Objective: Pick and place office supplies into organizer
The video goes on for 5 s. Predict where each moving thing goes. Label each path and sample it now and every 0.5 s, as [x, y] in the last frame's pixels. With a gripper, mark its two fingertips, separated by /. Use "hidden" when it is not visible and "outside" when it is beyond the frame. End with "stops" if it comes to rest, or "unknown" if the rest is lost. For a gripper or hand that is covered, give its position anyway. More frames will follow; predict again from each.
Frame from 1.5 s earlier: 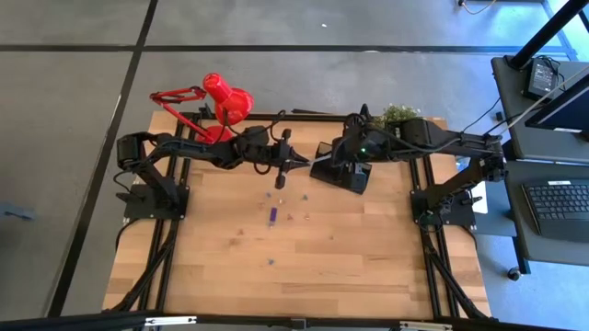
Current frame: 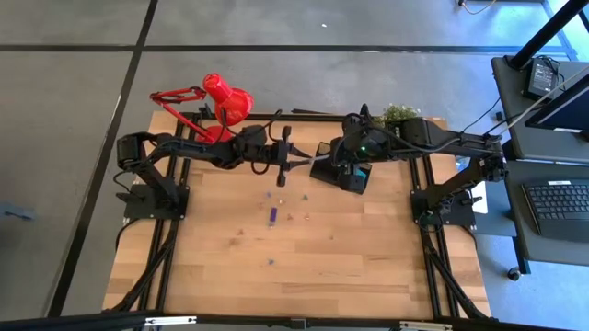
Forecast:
robot's left gripper: [312, 158]/[312, 162] [311, 152]/[310, 162] [308, 153]/[308, 162] [309, 156]/[308, 165] [309, 159]/[308, 168] [308, 159]/[308, 168] [305, 168]/[304, 177] [301, 195]/[298, 203] [291, 197]/[291, 205] [298, 216]/[298, 226] [294, 224]/[294, 232]
robot's right gripper: [329, 158]/[329, 156] [337, 151]/[337, 149] [351, 142]/[351, 140] [347, 147]/[348, 146] [345, 152]/[345, 150] [346, 149]/[347, 146] [346, 148]/[350, 140] [333, 191]/[335, 182] [337, 200]/[339, 191] stops

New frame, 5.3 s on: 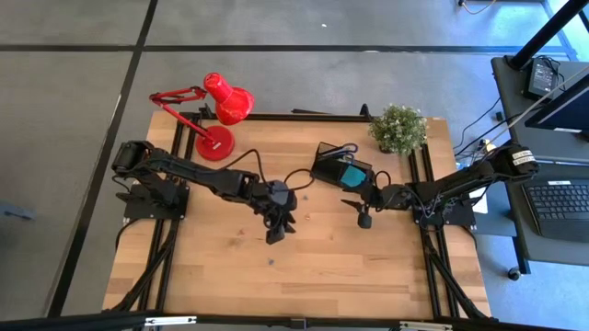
robot's left gripper: [295, 222]/[295, 231] [284, 213]/[289, 219] [279, 203]/[286, 210] [273, 209]/[280, 214] [272, 210]/[280, 214] [269, 214]/[277, 217] [271, 213]/[279, 217] [273, 212]/[281, 216] [273, 210]/[279, 214] [273, 210]/[276, 212] [298, 196]/[300, 200]

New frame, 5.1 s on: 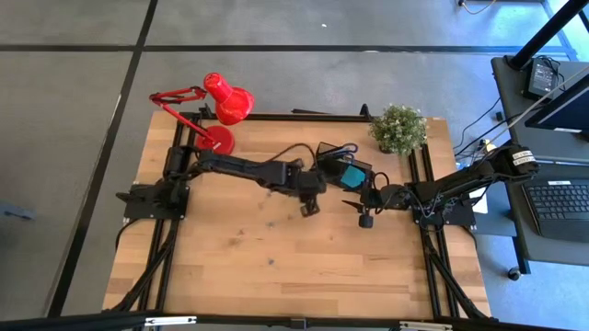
robot's left gripper: [312, 187]/[313, 190] [327, 169]/[328, 172] [326, 166]/[327, 170] [325, 167]/[326, 170] [326, 166]/[328, 173] [320, 175]/[321, 181] [315, 193]/[317, 198] [312, 189]/[317, 196] [308, 193]/[312, 200] stops

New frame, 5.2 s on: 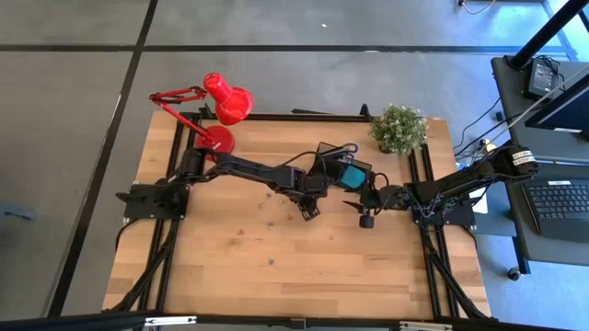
robot's left gripper: [304, 194]/[308, 201] [303, 195]/[306, 201] [304, 197]/[306, 200] [304, 198]/[305, 201] [305, 197]/[307, 200] [313, 196]/[314, 199] [324, 179]/[325, 182] [332, 168]/[333, 171] [329, 167]/[330, 171] [324, 167]/[326, 174] [321, 207]/[324, 213]
robot's right gripper: [343, 201]/[344, 192] [343, 201]/[344, 192] [343, 201]/[344, 192] [341, 199]/[343, 190] [353, 196]/[354, 187] [358, 198]/[359, 189] stops

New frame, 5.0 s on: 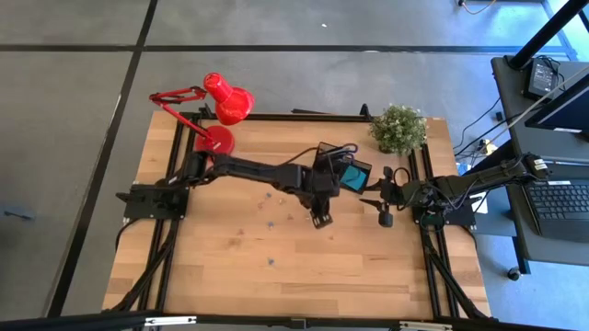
robot's left gripper: [321, 207]/[324, 213] [332, 226]/[333, 233] [331, 230]/[333, 236] [315, 219]/[319, 223] [306, 213]/[310, 217] [306, 214]/[311, 217] [305, 218]/[310, 221] stops

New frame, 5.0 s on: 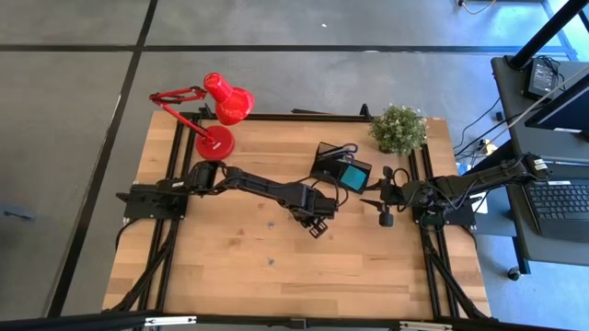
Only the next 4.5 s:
robot's left gripper: [305, 218]/[307, 220] [305, 218]/[306, 220] [305, 218]/[305, 219] [307, 216]/[307, 216] [307, 221]/[308, 222] [314, 220]/[318, 226] [322, 218]/[329, 222] [308, 216]/[316, 219] [308, 214]/[315, 218] [300, 213]/[307, 216]

